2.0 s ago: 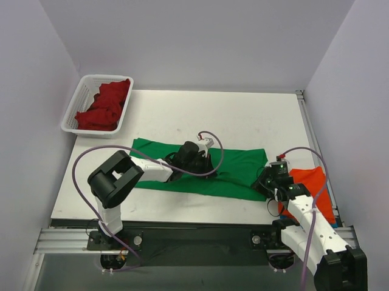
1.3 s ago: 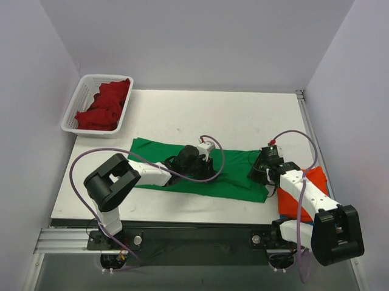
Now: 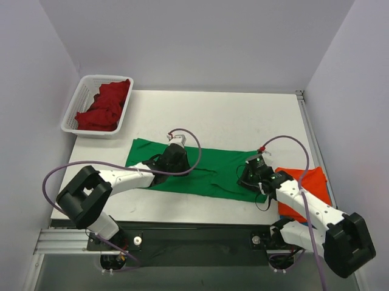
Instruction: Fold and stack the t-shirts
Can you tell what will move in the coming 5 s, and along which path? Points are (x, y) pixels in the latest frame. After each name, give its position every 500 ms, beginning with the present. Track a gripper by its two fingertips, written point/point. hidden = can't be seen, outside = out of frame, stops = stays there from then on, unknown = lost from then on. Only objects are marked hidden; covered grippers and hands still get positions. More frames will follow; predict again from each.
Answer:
green t-shirt: (196, 170) (196, 167) (204, 172) (205, 173) (205, 171) (212, 153) stops
robot's left gripper: (188, 168)/(191, 168) (180, 175)/(182, 175) (214, 173)/(219, 172) (194, 168)/(199, 167) (185, 190)/(188, 190) (202, 176)/(206, 175) (186, 178)/(192, 177) (177, 196)/(186, 196) (188, 202)/(190, 202) (190, 206)/(191, 206) (190, 214)/(193, 213)
robot's right gripper: (239, 182)/(241, 183) (237, 172)/(239, 174) (221, 124)/(228, 127) (218, 126)/(228, 128) (215, 146)/(224, 148) (211, 126)/(222, 129) (206, 119)/(216, 121) (192, 132)/(198, 133) (188, 134)/(195, 135) stops

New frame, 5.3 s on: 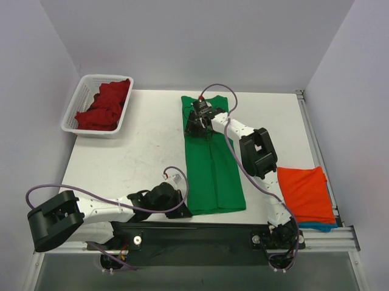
robot's left gripper: (191, 215)/(191, 215) (183, 211)/(188, 210) (182, 210)/(188, 210) (187, 207)/(189, 207) (187, 209)/(187, 209) (189, 214)/(189, 214) (181, 212)/(187, 212) (180, 208)/(186, 207) (185, 208)/(191, 208) stops
robot's right gripper: (185, 133)/(191, 135) (185, 133)/(191, 135) (185, 133)/(190, 135) (184, 133)/(190, 135) (184, 132)/(189, 134) (183, 132)/(188, 134) (182, 131)/(192, 134) (226, 164)/(234, 167) (241, 201)/(248, 205) (241, 204)/(248, 207) (240, 205)/(245, 208)

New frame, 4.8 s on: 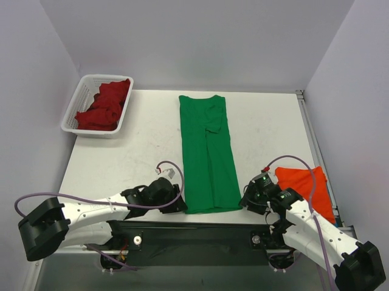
green t-shirt: (208, 156) (208, 156) (207, 161) (205, 158) (205, 146) (206, 140) (207, 137) stops
robot's left gripper: (179, 209)/(187, 208) (190, 212)/(190, 211) (184, 215)/(185, 215) (183, 205)/(183, 205) (191, 159)/(191, 159) (189, 140)/(190, 140) (190, 134)/(191, 133) (184, 131)/(192, 124) (175, 155)/(181, 151) (180, 167)/(188, 163) (188, 166)/(188, 165)
robot's right gripper: (240, 204)/(246, 208) (241, 206)/(242, 207) (233, 217)/(233, 217) (228, 195)/(228, 195) (226, 155)/(226, 155) (225, 138)/(225, 138) (229, 131)/(229, 131) (226, 121)/(234, 127) (230, 154)/(237, 157) (228, 160)/(235, 163) (230, 161)/(232, 162)

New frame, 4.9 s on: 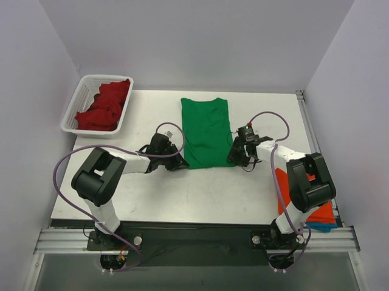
green t-shirt: (207, 134) (207, 139) (203, 160) (202, 165) (202, 165) (202, 165) (203, 164) (204, 161) (204, 157) stops
robot's left gripper: (187, 166)/(189, 165) (183, 170)/(183, 170) (175, 194)/(175, 194) (163, 199)/(171, 196) (174, 165)/(180, 164) (174, 163)/(182, 161) (180, 158)/(180, 158) (175, 155)/(175, 155) (169, 152)/(180, 149) (170, 190)/(182, 186) (181, 195)/(191, 191)
robot's right gripper: (229, 160)/(234, 163) (236, 167)/(236, 167) (236, 188)/(236, 188) (236, 188)/(244, 190) (228, 158)/(234, 160) (222, 157)/(228, 158) (226, 156)/(226, 156) (230, 147)/(230, 147) (227, 142)/(234, 144) (239, 178)/(246, 182) (233, 178)/(238, 182)

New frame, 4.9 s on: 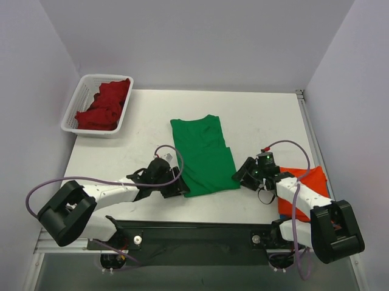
green t-shirt: (204, 158) (204, 158) (204, 158) (204, 161) (205, 167) (206, 173) (208, 166) (203, 153) (197, 148) stops
robot's left gripper: (180, 194)/(189, 190) (185, 196)/(192, 193) (185, 195)/(185, 195) (184, 196)/(184, 196) (179, 203)/(179, 203) (179, 204)/(179, 204) (177, 163)/(178, 163) (168, 139)/(172, 135) (160, 135)/(166, 129) (172, 141)/(174, 140) (172, 139)/(174, 138)
robot's right gripper: (233, 178)/(239, 183) (232, 179)/(237, 182) (233, 182)/(240, 187) (231, 186)/(231, 186) (236, 203)/(236, 203) (243, 201)/(244, 201) (239, 162)/(239, 162) (224, 124)/(230, 128) (222, 135)/(233, 138) (213, 136)/(224, 138) (214, 143)/(225, 145)

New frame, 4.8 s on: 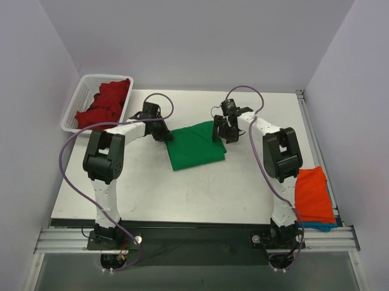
green t-shirt: (195, 146) (198, 154) (198, 161) (198, 167) (199, 167) (212, 166) (248, 166) (277, 165) (294, 170) (298, 168) (301, 169)
robot's left gripper: (171, 139)/(173, 138) (178, 141)/(180, 140) (188, 146)/(191, 145) (173, 154)/(178, 153) (171, 158)/(176, 156) (165, 145)/(170, 144) (167, 146)/(171, 145) (169, 146)/(173, 145) stops
robot's right gripper: (214, 140)/(225, 142) (217, 159)/(227, 162) (222, 171)/(234, 177) (217, 166)/(226, 173) (216, 167)/(216, 167) (232, 169)/(233, 170) (270, 165)/(271, 166) (300, 163)/(300, 164) (316, 166)/(316, 167) (320, 158)/(321, 159) (322, 157)/(323, 158)

